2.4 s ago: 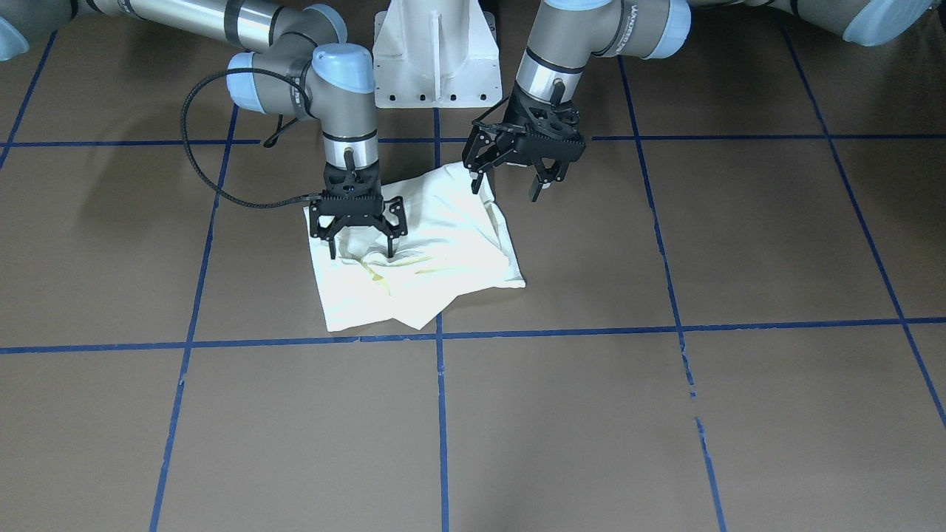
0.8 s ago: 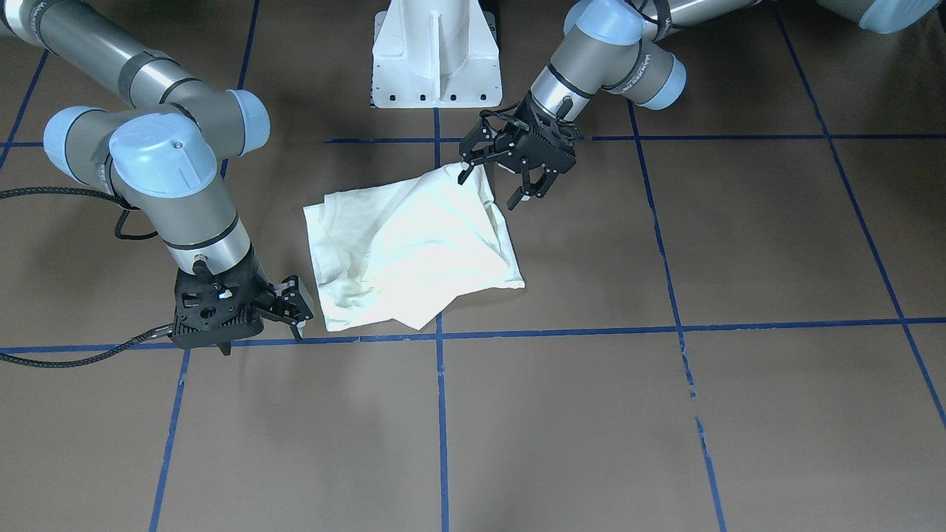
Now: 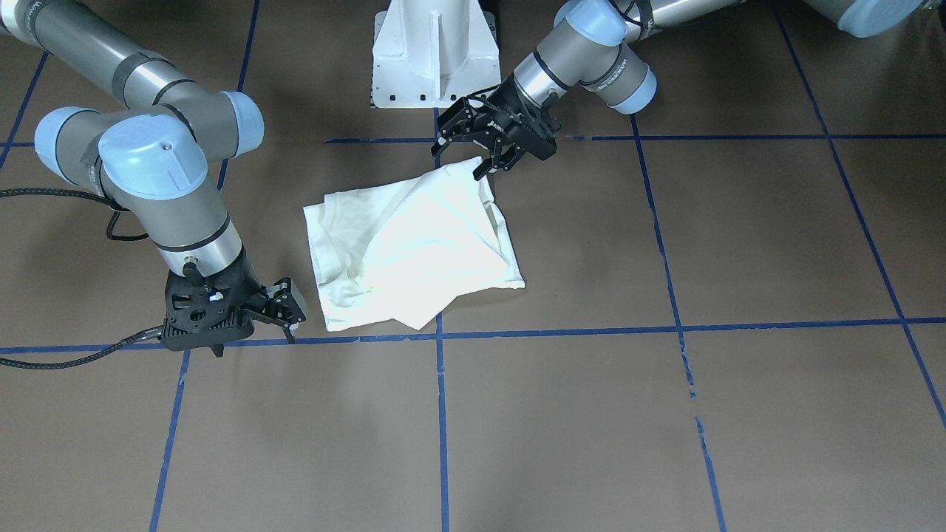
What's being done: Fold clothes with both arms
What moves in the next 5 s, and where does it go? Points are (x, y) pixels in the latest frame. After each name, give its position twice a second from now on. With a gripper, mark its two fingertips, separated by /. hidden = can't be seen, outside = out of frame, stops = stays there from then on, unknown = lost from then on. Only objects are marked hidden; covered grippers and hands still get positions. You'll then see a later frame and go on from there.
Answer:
robot's left gripper: (472, 177)/(433, 155) (472, 179)/(435, 163) (478, 183)/(441, 171) (480, 185)/(443, 173) (486, 195)/(448, 180) (500, 221)/(461, 207) (494, 229)/(463, 222) (498, 233)/(469, 227) (500, 234)/(472, 229) (498, 235)/(474, 231) (489, 237)/(488, 237)

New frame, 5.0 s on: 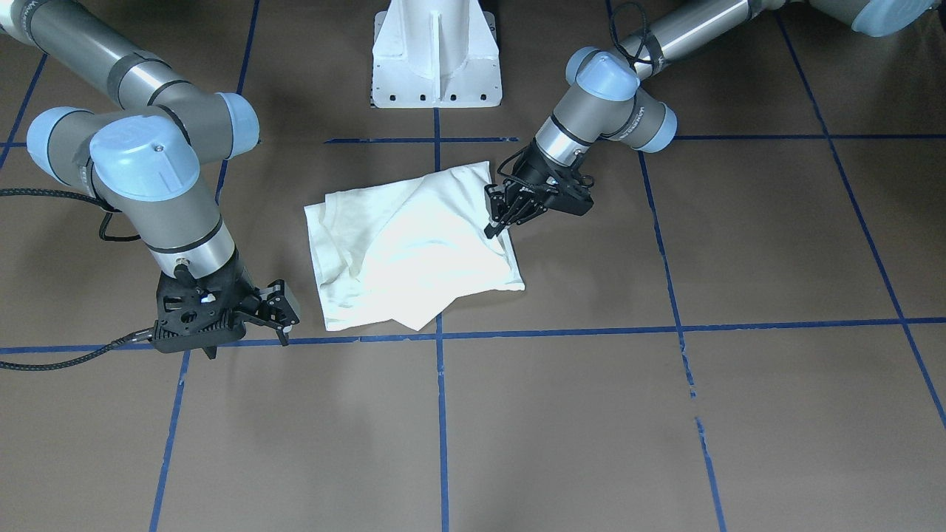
white folded garment: (414, 248) (432, 255) (443, 260) stops
robot's left gripper: (488, 237)/(488, 237) (515, 253)/(514, 253) (538, 266)/(527, 265) (544, 284)/(518, 282) (561, 277)/(518, 270) (703, 260)/(637, 246) outside/(875, 231) outside outside outside outside
robot's right gripper: (284, 342)/(218, 353) (282, 341)/(216, 353) (282, 341)/(216, 353) (278, 340)/(212, 352) (206, 353)/(133, 366) outside outside outside outside outside outside

